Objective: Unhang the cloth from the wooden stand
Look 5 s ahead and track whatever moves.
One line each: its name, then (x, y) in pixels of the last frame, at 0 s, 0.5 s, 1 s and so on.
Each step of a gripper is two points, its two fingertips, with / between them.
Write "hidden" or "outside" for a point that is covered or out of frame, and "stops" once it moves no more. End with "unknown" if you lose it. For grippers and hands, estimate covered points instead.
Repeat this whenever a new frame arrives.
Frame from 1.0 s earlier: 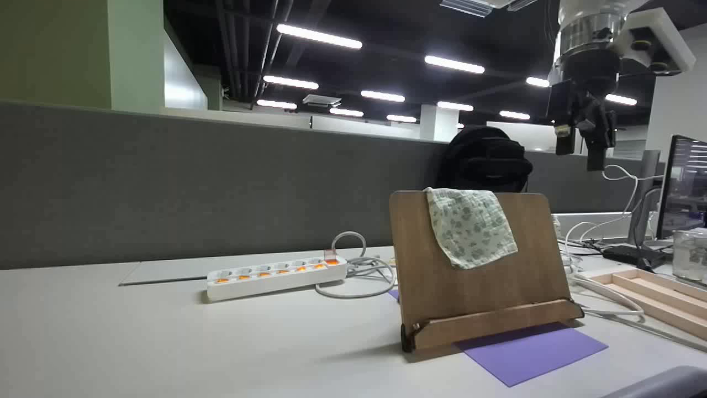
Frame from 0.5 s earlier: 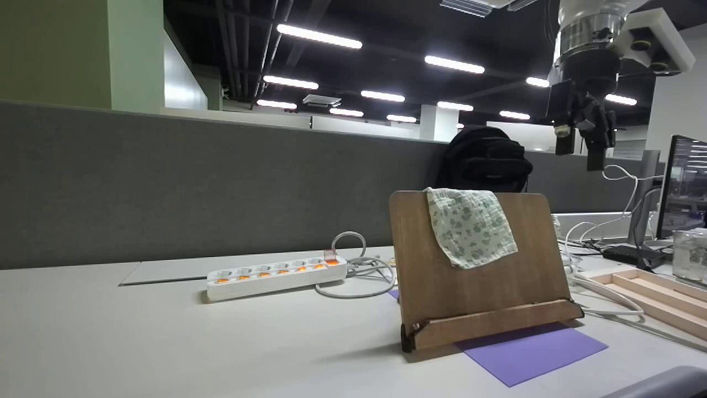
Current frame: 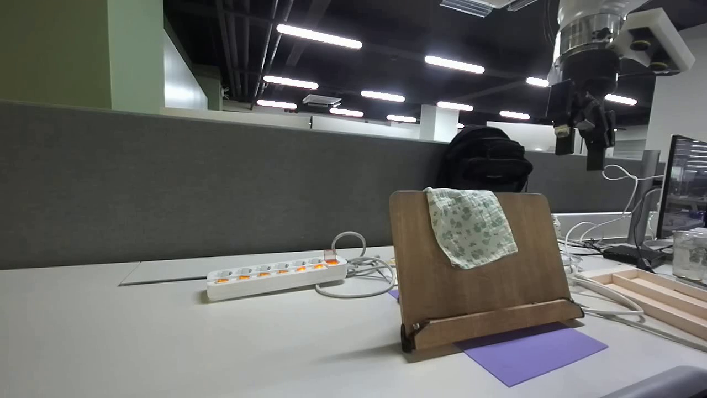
white cloth with green pattern: (470, 227) (470, 227) (470, 227) (470, 227) (470, 227) (470, 228) (431, 220) (374, 232) (341, 284) (327, 336) (320, 345)
gripper: (593, 170)/(567, 155) (552, 173)/(528, 172) (519, 189)/(496, 194) (512, 201)/(490, 206) (502, 211)/(491, 213) (497, 213)/(496, 213) (452, 188)/(452, 188) (385, 159)/(384, 159) (364, 231)/(364, 232) (335, 286)/(335, 287) (325, 304)/(319, 311)

